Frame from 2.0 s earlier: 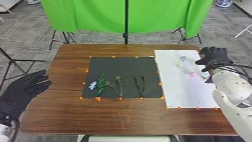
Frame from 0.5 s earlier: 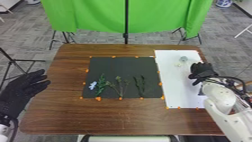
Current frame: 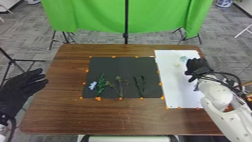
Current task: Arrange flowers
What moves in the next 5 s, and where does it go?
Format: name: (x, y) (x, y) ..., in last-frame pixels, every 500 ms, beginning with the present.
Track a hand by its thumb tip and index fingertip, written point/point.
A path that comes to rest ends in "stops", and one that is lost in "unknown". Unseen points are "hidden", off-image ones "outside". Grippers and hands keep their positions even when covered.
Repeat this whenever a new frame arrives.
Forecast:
pink flower head: hidden hidden (116, 59) (101, 67) (100, 69) (99, 71) stops
left hand: (48, 81)/(41, 70) (45, 84)/(39, 73) (51, 81)/(46, 70) (57, 78)/(52, 66) (60, 76)/(54, 64) (60, 75)/(55, 64) (58, 78)/(53, 67) (57, 80)/(51, 70) (56, 80)/(51, 70) stops
right hand: (185, 73)/(187, 67) (150, 58)/(150, 52) (117, 62)/(114, 55) (102, 69)/(98, 62) (100, 70)/(96, 62) (98, 69)/(94, 59) (115, 54)/(112, 44) (170, 46)/(171, 34) (203, 63)/(207, 51) (204, 75)/(208, 67) (198, 75)/(201, 69)

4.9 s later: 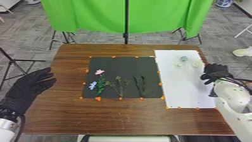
bluish-white flower head: hidden hidden (122, 52) hidden hidden hidden (107, 78) stops
right hand: (201, 78)/(205, 72) (183, 64)/(185, 57) (144, 55)/(143, 49) (114, 67)/(111, 60) (107, 76)/(103, 67) (107, 76)/(103, 67) (108, 77)/(103, 67) (120, 65)/(116, 54) (154, 56)/(153, 44) (176, 61)/(177, 50) (178, 67)/(179, 58)

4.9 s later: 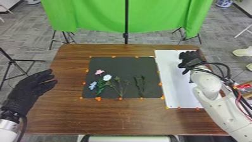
small white flower head: (178, 65) hidden hidden (132, 64) (125, 76) (123, 78) stops
large cream flower head: hidden (197, 64) (197, 64) (197, 64) (197, 64) (197, 64) (197, 64) hidden (197, 64) (191, 63) (162, 62)
right hand: (179, 66)/(180, 58) (177, 68)/(178, 62) (153, 65)/(154, 58) (132, 66)/(132, 59) (125, 78)/(123, 70) (126, 78)/(122, 69) (149, 68)/(148, 55) (184, 60)/(186, 46) (193, 65)/(196, 55) (188, 65)/(191, 59) (161, 66)/(161, 58)

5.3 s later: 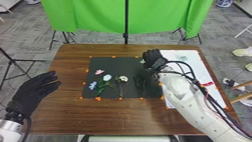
large cream flower head: (144, 62) (143, 66) (141, 70) stops
grey-teal flower head: (183, 59) (183, 59) (183, 59) (183, 59) hidden (183, 59) hidden (173, 62) (157, 68) (155, 76) (155, 78)
right hand: (144, 66)/(144, 58) (142, 70)/(142, 62) (140, 74)/(141, 66) (149, 71)/(152, 60) (172, 63)/(176, 49) (179, 63)/(183, 50) (180, 63)/(182, 55) (173, 64)/(175, 57) (156, 71)/(156, 63) (155, 79)/(154, 71) (155, 82)/(153, 74)

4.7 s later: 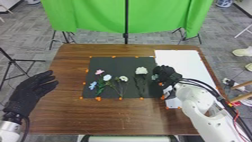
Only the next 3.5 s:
grey-teal flower head: (155, 77) (154, 79) (153, 80) (152, 80) stops
left hand: (57, 82)/(52, 72) (58, 82)/(52, 71) (58, 82)/(52, 71) (58, 82)/(52, 71) (57, 81)/(51, 71) (56, 80)/(50, 69) (50, 79)/(37, 59) (59, 79)/(45, 58)
right hand: (155, 81)/(154, 73) (154, 83)/(153, 74) (152, 83)/(151, 74) (149, 83)/(148, 74) (154, 73)/(152, 63) (163, 56)/(160, 43) (184, 62)/(193, 42) (176, 73)/(185, 54)

